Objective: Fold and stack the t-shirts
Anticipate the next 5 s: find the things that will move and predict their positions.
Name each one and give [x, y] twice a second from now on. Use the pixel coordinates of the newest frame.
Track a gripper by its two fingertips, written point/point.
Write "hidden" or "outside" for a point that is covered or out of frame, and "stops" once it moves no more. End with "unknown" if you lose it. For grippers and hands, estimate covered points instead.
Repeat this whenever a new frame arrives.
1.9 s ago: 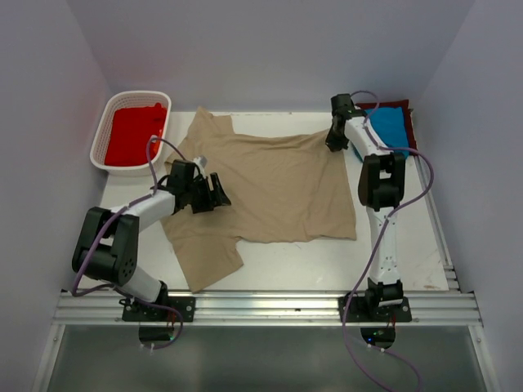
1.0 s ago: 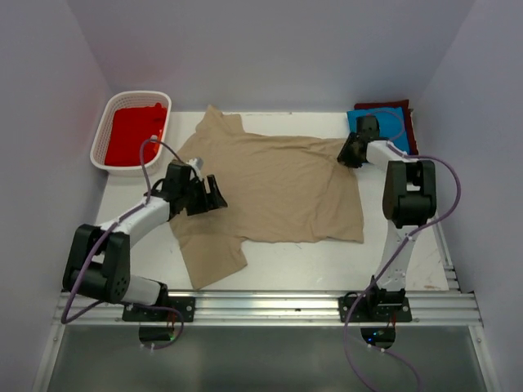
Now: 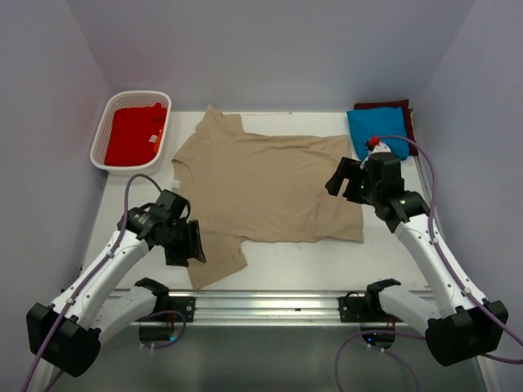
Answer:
robot's left gripper: [189, 264]/[205, 260] [189, 279]/[207, 280] [191, 278]/[208, 279] [194, 280]/[209, 281] [194, 284]/[206, 286] [202, 284]/[202, 284] [213, 242]/[213, 242] [209, 238]/[209, 238] [209, 241]/[210, 241] stops
robot's right gripper: [327, 185]/[350, 190] [325, 199]/[349, 204] [326, 202]/[349, 206] [328, 205]/[352, 210] [329, 206]/[353, 210] [331, 207]/[354, 212] [352, 220]/[378, 235] [354, 232]/[367, 250] [358, 232]/[367, 246] [357, 232]/[361, 237] [365, 234]/[365, 234]

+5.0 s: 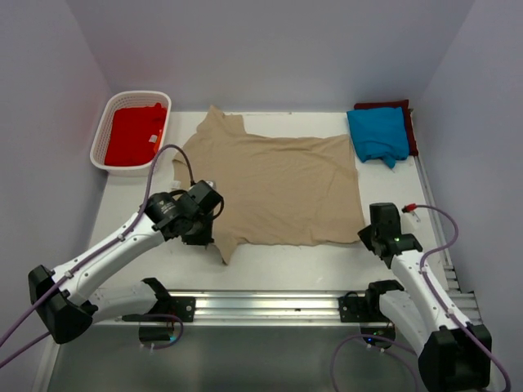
tan t-shirt: [266, 188] [267, 182] [267, 178] [266, 174] stops
robot's left gripper: [208, 243]/[208, 243] [194, 226]/[194, 226] [195, 207]/[195, 207] [190, 191]/[190, 191] [190, 180]/[190, 180] [190, 179]/[190, 179] [179, 165]/[207, 159] [203, 201]/[203, 201] [211, 204]/[217, 201] stops
robot's right gripper: [364, 235]/[364, 235] [367, 220]/[367, 220] [365, 209]/[365, 209] [366, 198]/[366, 198] [364, 193]/[364, 193] [363, 188]/[363, 188] [355, 168]/[375, 183] [357, 180]/[357, 180] [348, 195]/[348, 195] stops

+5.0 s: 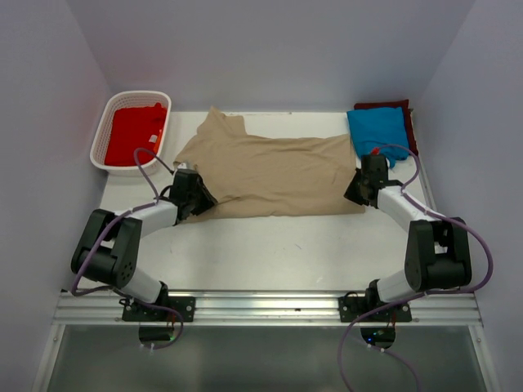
robot's left gripper: [210, 204]/[216, 201] [212, 201]/[215, 199] [211, 196]/[218, 192] [209, 201]/[216, 197] [212, 199]/[217, 195] [211, 199]/[216, 196] [213, 200]/[214, 199] [217, 193]/[217, 193] [226, 177]/[226, 177] [233, 174]/[233, 174] [228, 172]/[241, 166]

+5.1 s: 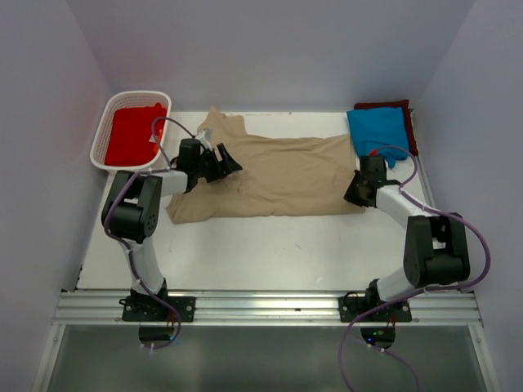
tan t-shirt: [265, 171] [265, 171] [264, 172] [262, 176] [257, 190] [254, 202] [254, 206] stops
robot's left gripper: [226, 173]/[241, 167] [217, 187]/[220, 186] [211, 208]/[211, 208] [208, 213]/[208, 213] [208, 233]/[208, 233] [199, 258]/[200, 258] [184, 181]/[207, 171] [196, 147]/[216, 141] [188, 141]/[205, 135] [198, 137]/[213, 130] [200, 133]/[208, 129]
robot's right gripper: [348, 199]/[348, 199] [348, 199]/[348, 199] [349, 203]/[349, 203] [351, 212]/[351, 212] [346, 221]/[346, 221] [346, 236]/[346, 236] [341, 192]/[366, 201] [333, 186]/[358, 192] [334, 188]/[358, 193] [334, 191]/[358, 196] [340, 194]/[350, 196]

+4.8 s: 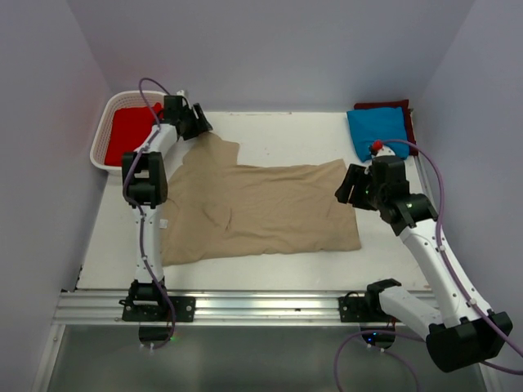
robot's left gripper: [199, 134]/[211, 128] [202, 133]/[204, 132] [203, 134]/[203, 134] [202, 124]/[202, 124] [203, 129]/[203, 129] [199, 113]/[199, 113] [199, 113]/[199, 113] [200, 115]/[200, 115] [195, 119]/[195, 119] [195, 146]/[195, 146] [193, 161]/[193, 161]
robot's right gripper: [337, 193]/[354, 196] [340, 195]/[349, 197] [345, 187]/[349, 188] [342, 161]/[357, 167] [338, 153]/[350, 157] [338, 157]/[348, 161] [338, 161]/[347, 164] [342, 162]/[342, 162] [348, 155]/[348, 155] [347, 180]/[347, 180] [339, 185]/[357, 191]

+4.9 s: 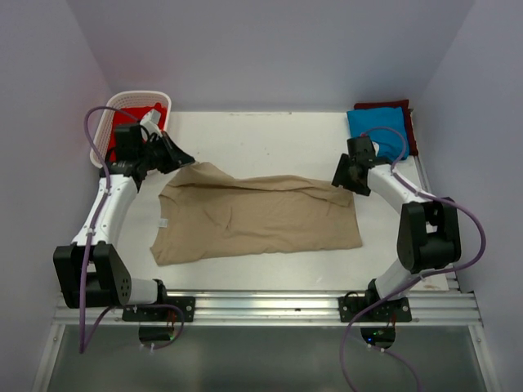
robot's left gripper: [193, 159]/[193, 159] [193, 162]/[193, 162] [193, 164]/[193, 164] [193, 165]/[193, 165] [194, 166]/[194, 166] [193, 166]/[193, 166] [193, 166]/[193, 166] [193, 166]/[193, 166] [193, 167]/[193, 167] [182, 152]/[182, 152] [167, 145]/[167, 145]
robot's right gripper: [338, 185]/[357, 191] [340, 188]/[352, 192] [343, 193]/[354, 197] [341, 203]/[350, 207] [341, 211]/[350, 215] [341, 203]/[347, 206] [342, 206]/[349, 209] [345, 211]/[347, 212] [348, 210]/[348, 210] [359, 173]/[359, 173] [365, 179]/[365, 179]

